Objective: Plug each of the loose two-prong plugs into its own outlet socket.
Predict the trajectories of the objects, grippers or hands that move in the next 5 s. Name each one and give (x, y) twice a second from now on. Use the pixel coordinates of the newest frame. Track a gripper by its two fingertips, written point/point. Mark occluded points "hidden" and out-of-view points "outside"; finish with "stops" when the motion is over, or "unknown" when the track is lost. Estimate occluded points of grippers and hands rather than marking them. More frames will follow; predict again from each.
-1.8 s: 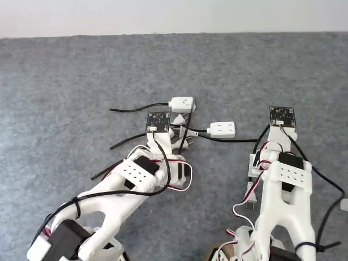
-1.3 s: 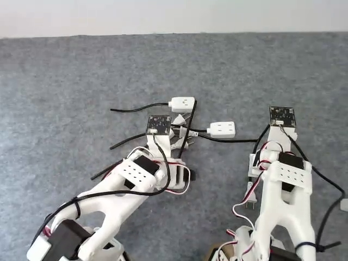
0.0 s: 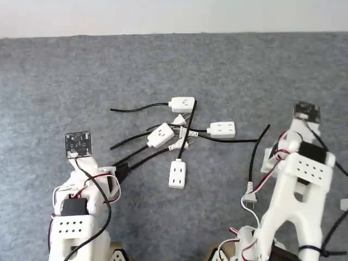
left gripper: (95, 175)/(130, 168) (94, 172)/(128, 163) (94, 170)/(127, 158) stops
right gripper: (276, 170)/(286, 173) (267, 177)/(279, 180) (258, 184)/(272, 187) (252, 189)/(267, 192) (245, 191)/(261, 192) (244, 192)/(259, 194) (244, 192)/(259, 194) (244, 192)/(258, 194) (244, 192)/(256, 194) (243, 192)/(254, 193) (242, 192)/(252, 193)

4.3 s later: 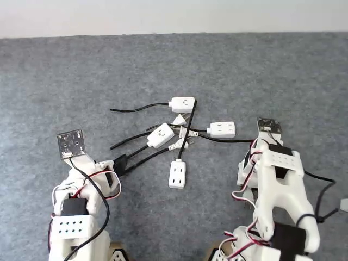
white two-prong plug with black cord: (251, 173) (250, 172) (234, 167) (196, 156) (180, 153) (179, 155) (177, 157) (171, 156) (168, 156) (170, 156) hidden
left gripper: (94, 170)/(126, 156) (94, 170)/(126, 156) (95, 169)/(126, 157) (100, 166)/(126, 161) (116, 161)/(137, 161) (139, 155)/(156, 158) (151, 149)/(166, 154) (152, 145)/(168, 149) (155, 140)/(171, 144) (161, 137)/(176, 142) (164, 138)/(178, 146)
right gripper: (244, 192)/(254, 194) (242, 192)/(253, 193) (230, 188)/(240, 188) (203, 180)/(212, 175) (188, 178)/(196, 171) (181, 179)/(190, 173) (177, 179)/(185, 173) (172, 179)/(180, 172) stops

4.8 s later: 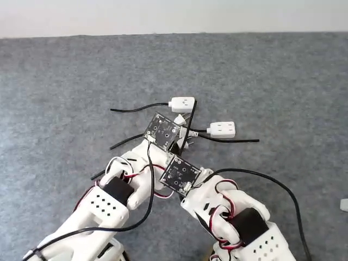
white two-prong plug with black cord: hidden hidden hidden hidden (178, 153) (182, 147) (185, 144) (184, 143) (184, 145) (183, 148) (176, 147)
left gripper: (164, 138)/(178, 145) (165, 138)/(179, 147) (163, 137)/(176, 146) (140, 134)/(151, 136) (108, 137)/(115, 134) (109, 139)/(113, 136) stops
right gripper: (171, 178)/(179, 171) (172, 180)/(180, 173) (172, 180)/(180, 173) (171, 174)/(179, 168) (171, 160)/(182, 157) (173, 153)/(185, 150) (176, 150)/(188, 147) (176, 149)/(187, 146) (176, 151)/(187, 148) (176, 155)/(187, 152) (170, 159)/(181, 156)

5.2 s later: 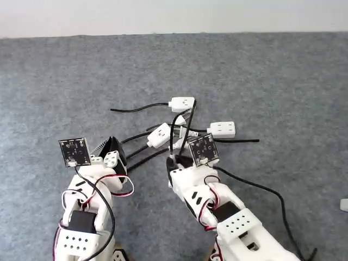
white two-prong plug with black cord: (174, 147) (183, 141) (175, 145) (165, 149) (157, 154) (159, 161) (167, 154) (177, 147) (182, 147) (187, 147) (186, 149)
left gripper: (109, 138)/(113, 136) (109, 138)/(113, 136) (119, 138)/(123, 137) (128, 138)/(133, 138) (138, 139)/(144, 140) (142, 142)/(147, 143) (124, 133)/(129, 133) (100, 125)/(104, 123) (83, 124)/(87, 122) stops
right gripper: (168, 160)/(179, 158) (174, 154)/(185, 152) (167, 161)/(178, 158) (160, 170)/(170, 164) (153, 179)/(162, 172) (151, 186)/(160, 179) (158, 172)/(169, 166) (167, 156)/(179, 152) (172, 152)/(183, 150) (177, 152)/(188, 150) (176, 155)/(187, 152)

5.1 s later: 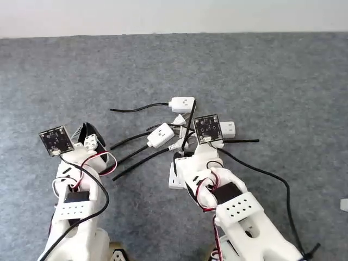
white outlet socket with black cord: (181, 155) (181, 157) (180, 158) (180, 158) (180, 158) (180, 158) (180, 158) (180, 158) (180, 158) (233, 148) hidden
white two-prong plug with black cord: (185, 150) (185, 154) (183, 160) hidden hidden hidden (182, 162) (181, 162) (175, 160) hidden hidden
left gripper: (83, 124)/(87, 122) (83, 124)/(87, 122) (83, 124)/(87, 122) (83, 124)/(87, 122) (83, 124)/(87, 122) (83, 124)/(87, 122) (83, 124)/(87, 122) (83, 124)/(87, 122) (83, 124)/(87, 122) (83, 124)/(87, 122) (90, 132)/(96, 130)
right gripper: (176, 156)/(187, 153) (175, 163)/(185, 159) (173, 172)/(183, 167) (173, 175)/(182, 169) (173, 178)/(182, 171) (173, 178)/(182, 171) (173, 178)/(181, 171) (173, 181)/(180, 172) (173, 180)/(179, 171) (212, 159)/(221, 155) (306, 152)/(316, 156)

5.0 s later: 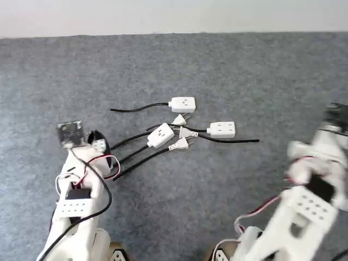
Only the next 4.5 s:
white two-prong plug with black cord: (158, 130) (158, 130) (158, 130) (158, 130) (158, 130) (158, 130) (158, 130) (158, 130) (155, 127) (148, 121)
left gripper: (90, 132)/(96, 130) (90, 140)/(112, 139) (92, 140)/(116, 139) (109, 130)/(133, 133) (124, 124)/(146, 131) (141, 129)/(161, 139) (154, 130)/(174, 146) (158, 132)/(171, 145) (152, 126)/(165, 138) (139, 116)/(153, 126)
right gripper: (306, 152)/(316, 156) outside outside (336, 175)/(347, 183) (302, 178)/(317, 185) (279, 183)/(296, 189) (274, 184)/(291, 190) stops

